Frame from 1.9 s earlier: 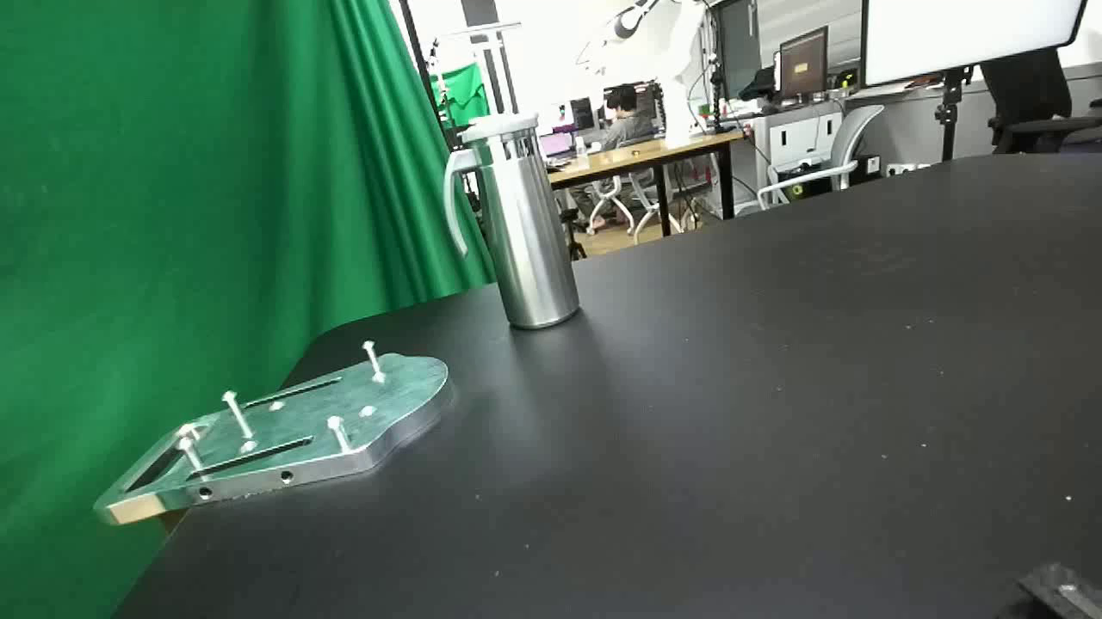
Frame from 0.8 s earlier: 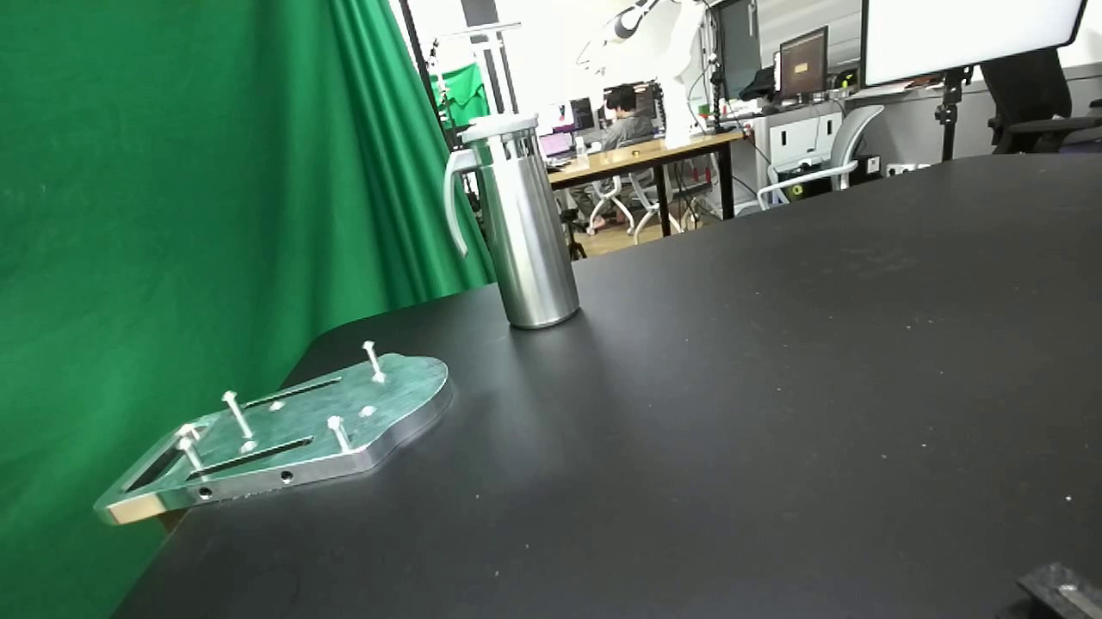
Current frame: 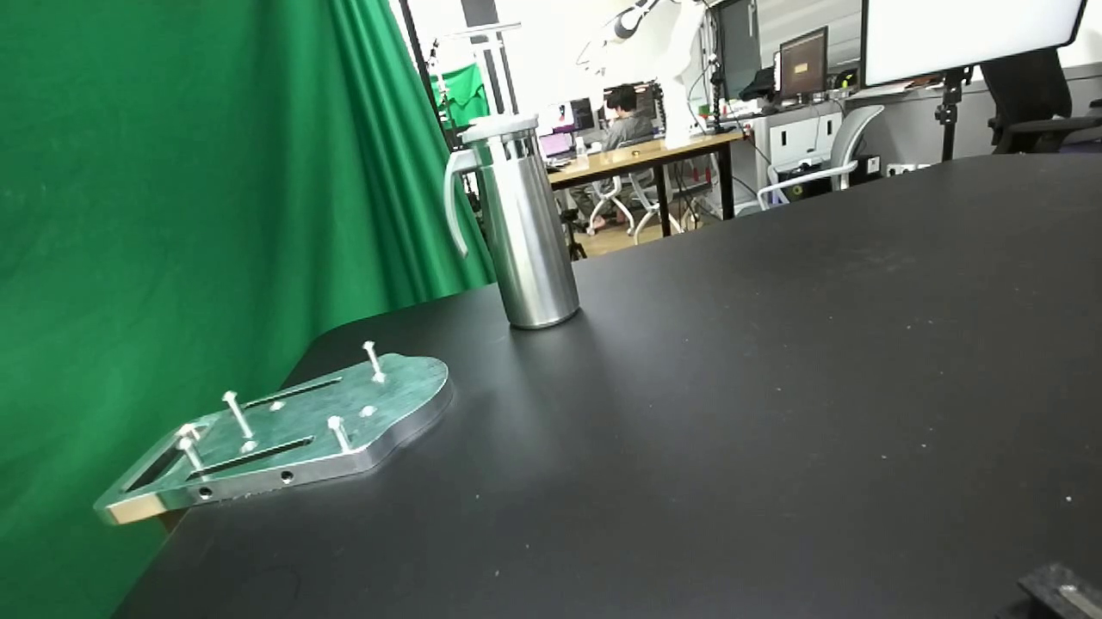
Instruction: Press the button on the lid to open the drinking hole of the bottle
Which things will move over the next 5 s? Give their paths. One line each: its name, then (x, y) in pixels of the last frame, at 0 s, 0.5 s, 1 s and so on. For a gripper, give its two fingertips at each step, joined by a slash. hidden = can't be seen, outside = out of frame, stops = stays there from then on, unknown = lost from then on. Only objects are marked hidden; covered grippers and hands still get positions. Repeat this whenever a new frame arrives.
gripper: outside outside outside outside (624, 14)/(554, 9) (562, 44)/(529, 44) (516, 65)/(516, 65) (496, 86)/(495, 86) (495, 117)/(494, 117) (489, 122)/(488, 122) (518, 113)/(517, 113)

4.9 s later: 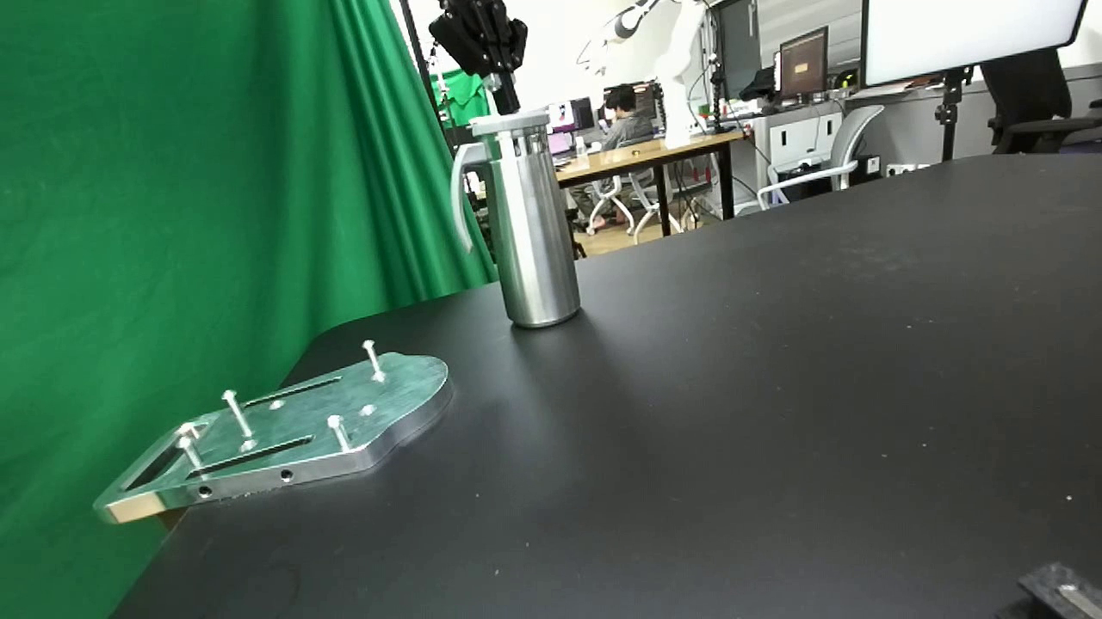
gripper: (513, 115)/(513, 115) (519, 112)/(519, 112) (510, 115)/(509, 116) (493, 102)/(493, 102) (458, 97)/(457, 97) (455, 109)/(455, 109) (463, 134)/(462, 134) (463, 134)/(463, 134) (463, 130)/(462, 130) (458, 115)/(458, 115) (464, 111)/(464, 111)

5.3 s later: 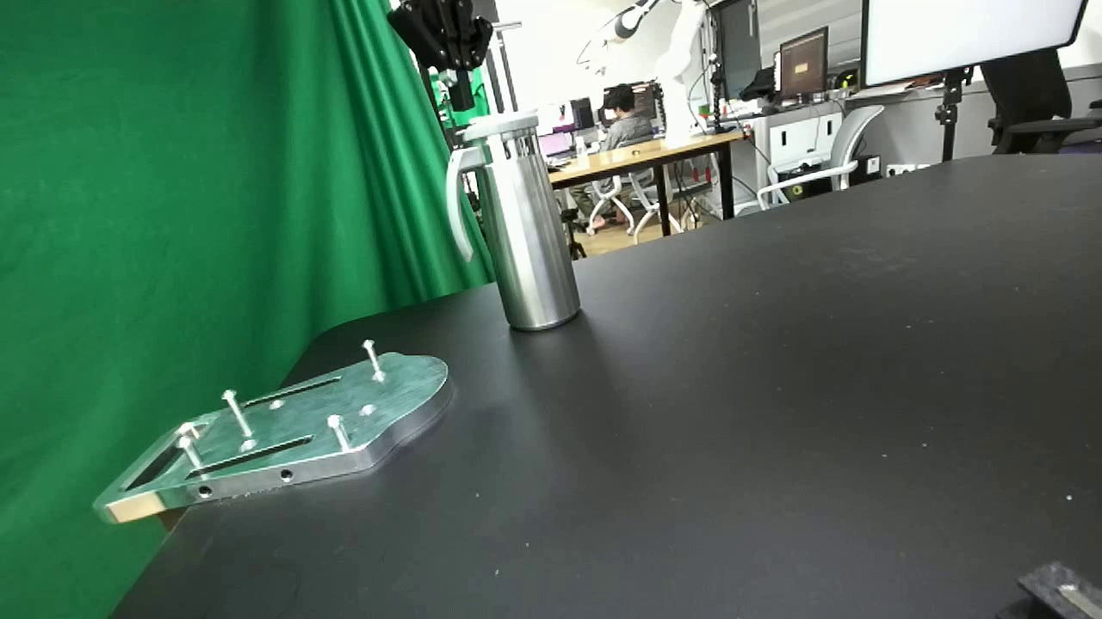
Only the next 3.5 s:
gripper: (467, 112)/(466, 112) (479, 113)/(478, 113) (483, 117)/(482, 117) (484, 122)/(483, 122) (485, 126)/(484, 126) (484, 125)/(484, 125) (473, 78)/(471, 78) (508, 12)/(477, 7)

